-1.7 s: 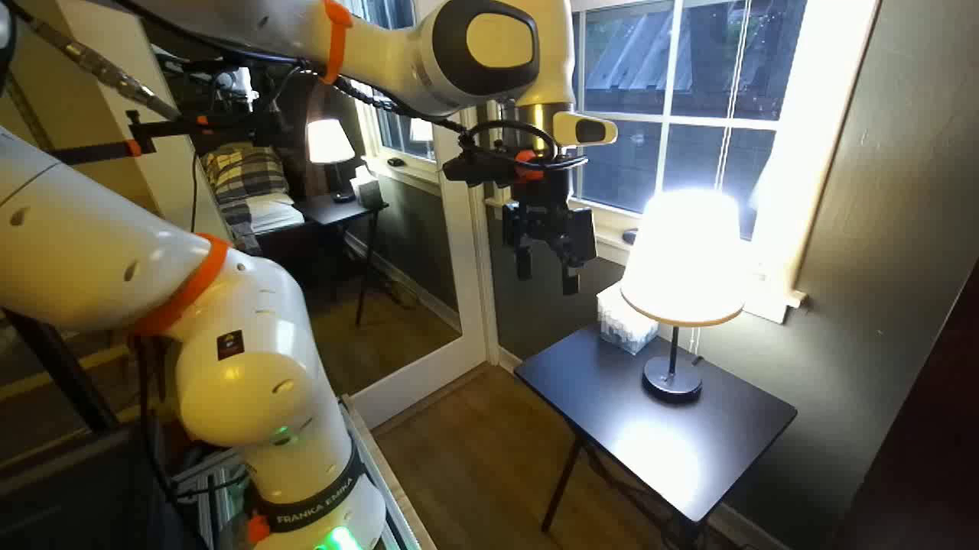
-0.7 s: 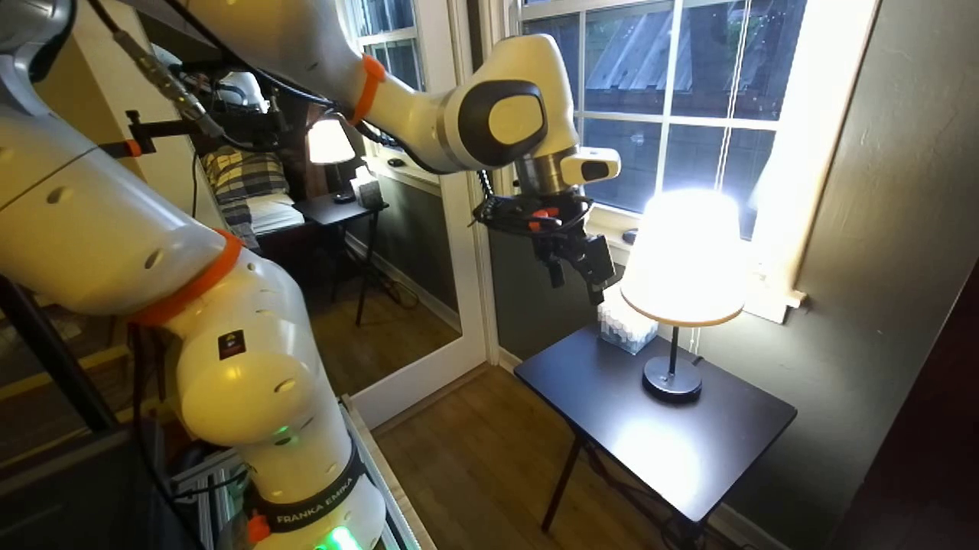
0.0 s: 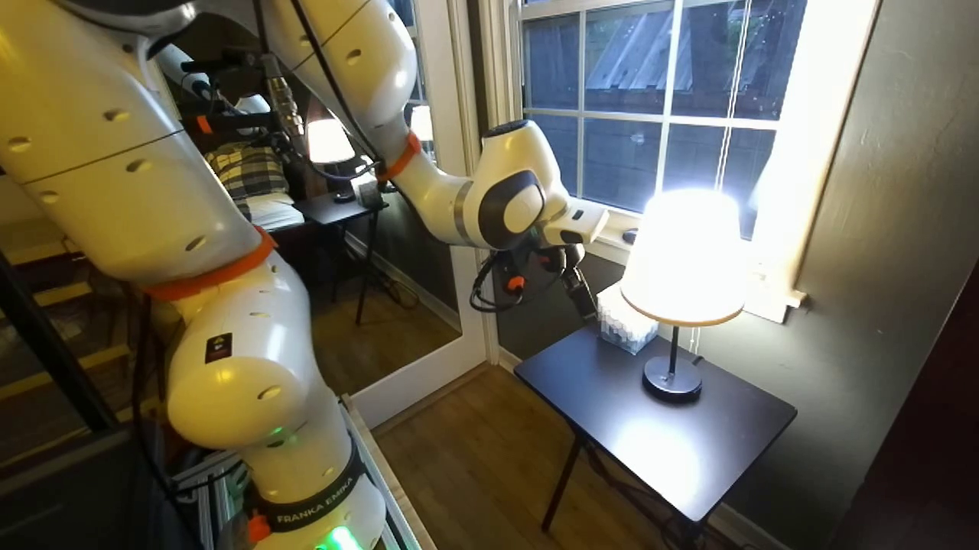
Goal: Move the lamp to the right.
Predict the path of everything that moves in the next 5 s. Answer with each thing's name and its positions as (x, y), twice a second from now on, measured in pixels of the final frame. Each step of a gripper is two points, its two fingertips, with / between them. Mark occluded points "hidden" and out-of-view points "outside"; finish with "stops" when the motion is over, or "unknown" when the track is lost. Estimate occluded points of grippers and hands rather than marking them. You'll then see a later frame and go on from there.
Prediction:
gripper: (592, 321)/(576, 293) (603, 339)/(594, 308) (591, 338)/(582, 310) (603, 339)/(592, 315) (604, 338)/(592, 314) (620, 329)/(611, 306) (623, 350)/(613, 328) (642, 344)/(627, 322) (645, 341)/(630, 319) (655, 329)/(637, 307) (663, 331)/(642, 310)

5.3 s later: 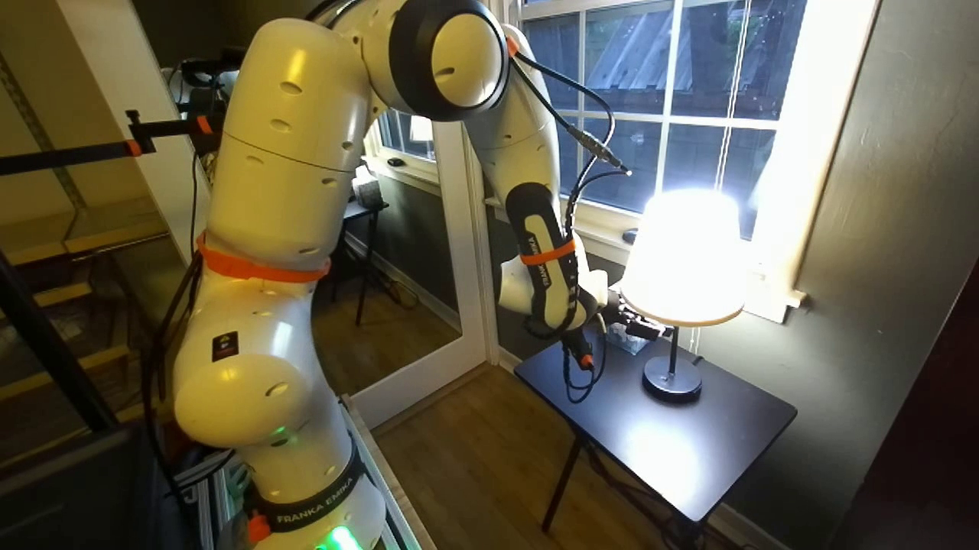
table lamp with white shade: (682, 280) (682, 280) (682, 280) (682, 280) (682, 280) (682, 280) (685, 280) (685, 279) (683, 276) (682, 268) (685, 251)
gripper: (670, 329)/(648, 308) (664, 316)/(641, 297) (666, 320)/(643, 301) (688, 344)/(666, 323) (676, 331)/(654, 311) (678, 329)/(655, 311) (689, 329)/(666, 312) (689, 324)/(677, 316) (684, 317)/(680, 314) (686, 313)/(682, 311) (686, 297)/(682, 294)

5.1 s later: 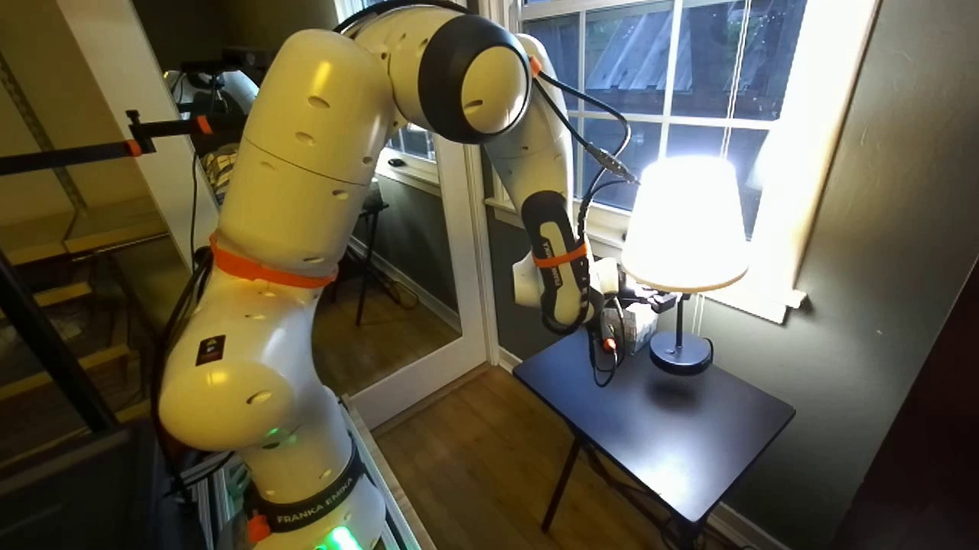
table lamp with white shade: (685, 246) (713, 239) (726, 250) (739, 262) (750, 274) (756, 281) (771, 269) (779, 276) (779, 285) stops
gripper: (688, 292)/(685, 289) (714, 288)/(710, 284) (743, 313)/(740, 309) (746, 330)/(742, 325) (744, 329)/(741, 324) (752, 336)/(748, 332) (769, 324)/(765, 319) (775, 330)/(771, 325) (774, 338)/(771, 333) stops

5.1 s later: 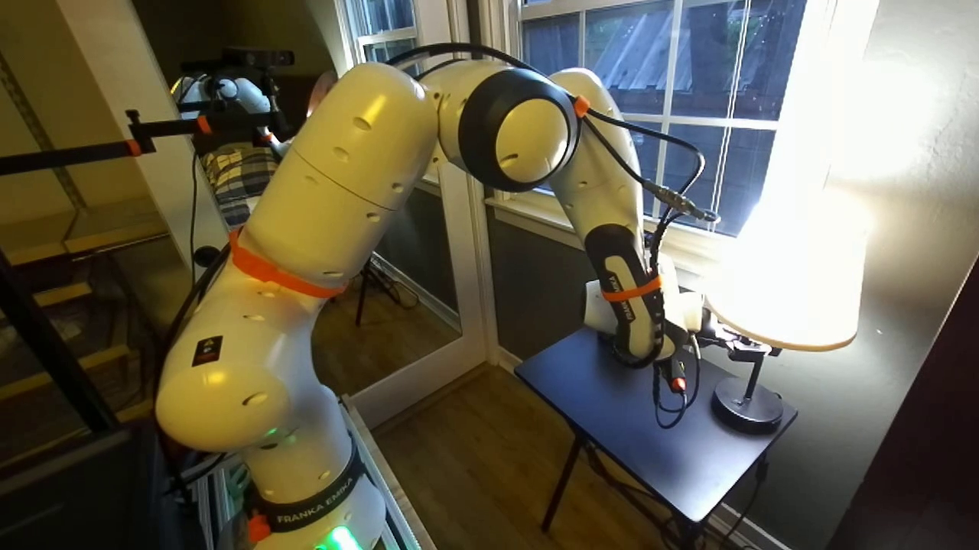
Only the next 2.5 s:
gripper: (779, 347)/(763, 331) (768, 361)/(745, 332) (746, 378)/(727, 348) (703, 379)/(692, 349) (648, 385)/(644, 358) (617, 373)/(614, 345)

